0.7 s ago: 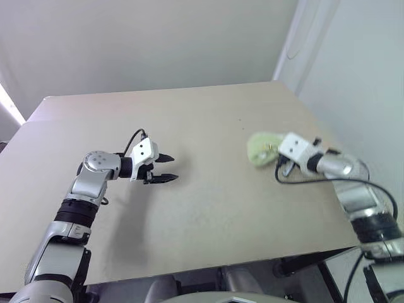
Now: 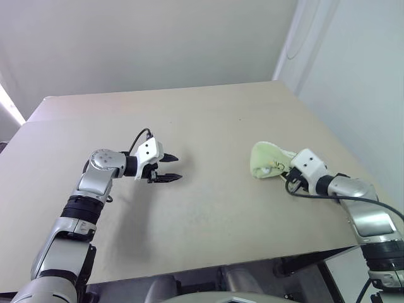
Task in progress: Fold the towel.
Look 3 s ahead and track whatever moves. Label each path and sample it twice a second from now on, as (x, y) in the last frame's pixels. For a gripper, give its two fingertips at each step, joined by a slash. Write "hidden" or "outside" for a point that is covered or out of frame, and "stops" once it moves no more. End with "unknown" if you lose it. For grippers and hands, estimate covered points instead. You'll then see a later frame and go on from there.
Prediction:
light green towel: (274, 161) (270, 166) (271, 168) (267, 168) (263, 168) (262, 168) (266, 167)
left gripper: (179, 159)/(182, 176) (181, 162)/(184, 179) (181, 160)/(185, 177) (180, 154)/(185, 171) (178, 155)/(182, 172) (172, 157)/(176, 174) (167, 158)/(171, 174)
right gripper: (280, 162)/(277, 166) (284, 164)/(267, 183) (268, 140)/(249, 146) (266, 149)/(249, 156) (263, 153)/(246, 162) (260, 147)/(242, 158) (264, 133)/(246, 146)

